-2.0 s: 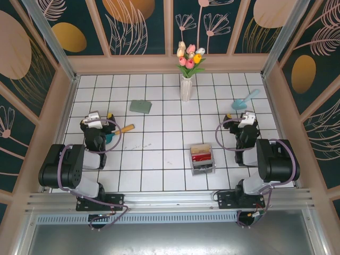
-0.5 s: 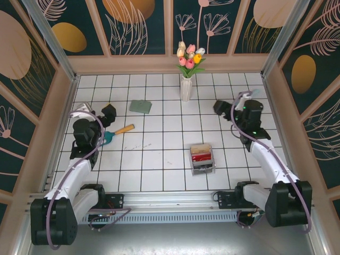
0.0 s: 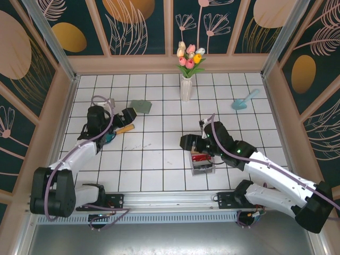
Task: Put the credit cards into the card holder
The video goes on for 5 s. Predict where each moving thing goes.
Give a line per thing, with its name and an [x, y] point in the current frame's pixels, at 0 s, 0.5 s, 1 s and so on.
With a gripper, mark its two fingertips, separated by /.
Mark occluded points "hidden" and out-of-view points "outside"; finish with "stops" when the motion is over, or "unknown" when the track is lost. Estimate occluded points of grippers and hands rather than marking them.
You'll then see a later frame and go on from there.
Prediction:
green card holder wallet: [141, 106] [141, 106] [148, 118] [155, 132] [157, 138] [156, 140] [155, 142] [155, 145] [158, 146] [163, 146] [168, 146]
robot's left gripper: [123, 117]/[135, 111] [130, 91]/[142, 86] [141, 104]/[150, 100] [145, 127]/[155, 125] [131, 141]/[141, 134] [138, 146]/[145, 138] [141, 148]/[146, 142] [146, 144]/[150, 139] [149, 140]/[149, 140] stops
robot's right gripper: [182, 141]/[196, 142] [164, 158]/[179, 156] [172, 137]/[187, 138] [171, 122]/[181, 124] [154, 122]/[161, 122] [157, 138]/[164, 138] [158, 146]/[163, 146] [160, 146]/[164, 146] [162, 143]/[167, 144] [156, 137]/[163, 137] [162, 140]/[165, 140]

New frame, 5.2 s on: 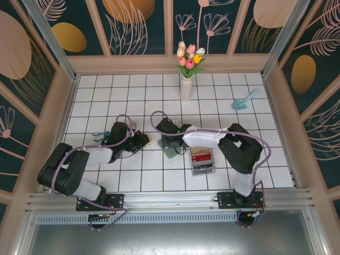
green card holder wallet: [169, 147] [171, 145] [159, 143] [159, 144] [159, 145] [159, 147] [162, 148] [164, 148] [167, 149] [168, 148] [168, 146]
clear plastic box of cards: [202, 159] [202, 159] [202, 159] [202, 159] [202, 159] [202, 159] [199, 148] [197, 136] [194, 124] stops
gold credit card: [200, 149] [200, 149] [200, 149] [200, 149] [200, 149] [200, 149] [199, 137] [198, 126] [197, 114] stops
robot's left gripper: [151, 140]/[151, 140] [148, 141]/[152, 138] [152, 141]/[155, 138] [153, 140]/[153, 139] [154, 140]/[154, 140] [155, 142]/[155, 142] [155, 142]/[155, 142] [155, 144]/[156, 143] [163, 145]/[163, 144] [164, 144]/[164, 143] [156, 142]/[165, 137]
robot's right gripper: [170, 141]/[171, 141] [171, 139]/[172, 139] [159, 136]/[159, 136] [174, 135]/[174, 135] [177, 126]/[186, 127] [194, 164]/[206, 168] [189, 162]/[201, 167] [181, 137]/[191, 141] [173, 135]/[184, 137] [177, 148]/[180, 149] [177, 141]/[177, 141]

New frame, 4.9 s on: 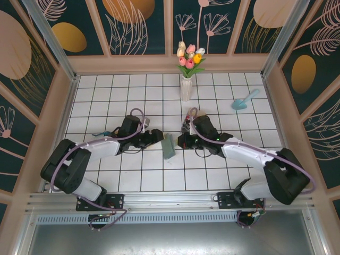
green card holder wallet: [168, 147] [167, 145] [171, 145] [175, 146] [179, 144] [183, 144] [184, 150] [181, 152] stops
clear plastic box of cards: [194, 124] [194, 124] [194, 124] [194, 124] [194, 124] [194, 124] [194, 124] [194, 124] [193, 125] [192, 128] [189, 130]
gold credit card: [197, 114] [197, 114] [197, 114] [197, 114] [197, 114] [197, 114] [197, 114] [197, 114] [197, 116] [198, 119] [196, 122]
robot's left gripper: [155, 142]/[164, 138] [160, 143]/[168, 139] [158, 141]/[167, 137] [158, 142]/[166, 139] [161, 143]/[162, 143] [179, 135]/[179, 135] [170, 149]/[170, 148] [165, 145]/[166, 145] stops
robot's right gripper: [178, 142]/[178, 142] [177, 141]/[178, 141] [193, 147]/[193, 147] [196, 148]/[196, 148] [197, 149]/[197, 149] [194, 147]/[199, 149] [202, 133]/[212, 136] [198, 117]/[209, 117] [197, 105]/[208, 109] [194, 117]/[203, 122] [195, 120]/[207, 123]

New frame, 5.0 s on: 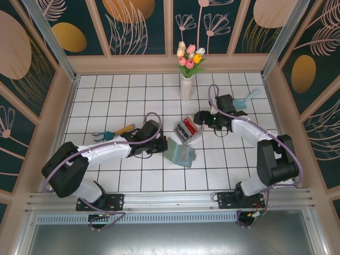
robot's right gripper: [195, 120]/[207, 123] [190, 119]/[203, 117] [197, 119]/[210, 117] [195, 120]/[208, 117] [197, 119]/[208, 116] [200, 117]/[205, 116] [202, 116]/[204, 115] [201, 114]/[203, 114] [203, 115]/[206, 114] [198, 117]/[206, 115] [202, 117]/[206, 116]

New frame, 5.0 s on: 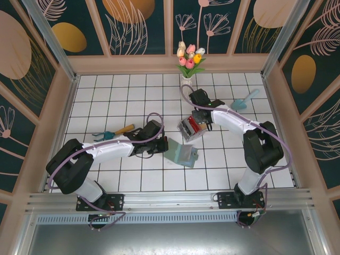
robot's right gripper: [202, 117]/[206, 116] [203, 116]/[205, 116] [205, 115]/[206, 115] [204, 113]/[205, 112] [207, 114]/[209, 114] [208, 115]/[210, 114] [206, 114]/[206, 114] [206, 114]/[207, 114] [208, 115]/[210, 114] [208, 115]/[209, 115] [211, 114]/[213, 114]

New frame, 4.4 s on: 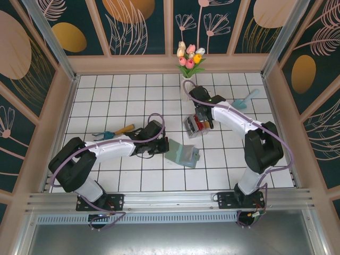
gold credit card: [206, 120] [206, 120] [207, 120] [207, 120] [207, 120] [207, 120] [208, 119] [209, 119] [208, 118] [197, 131] [189, 149]
robot's right gripper: [209, 115]/[210, 114] [210, 114]/[212, 114] [210, 115]/[210, 115] [204, 117]/[206, 116] [205, 116]/[207, 116] [206, 115]/[206, 115] [209, 114]/[209, 114] [209, 113]/[209, 113] [208, 108]/[208, 108] [201, 124]/[201, 124] [187, 144]/[187, 144]

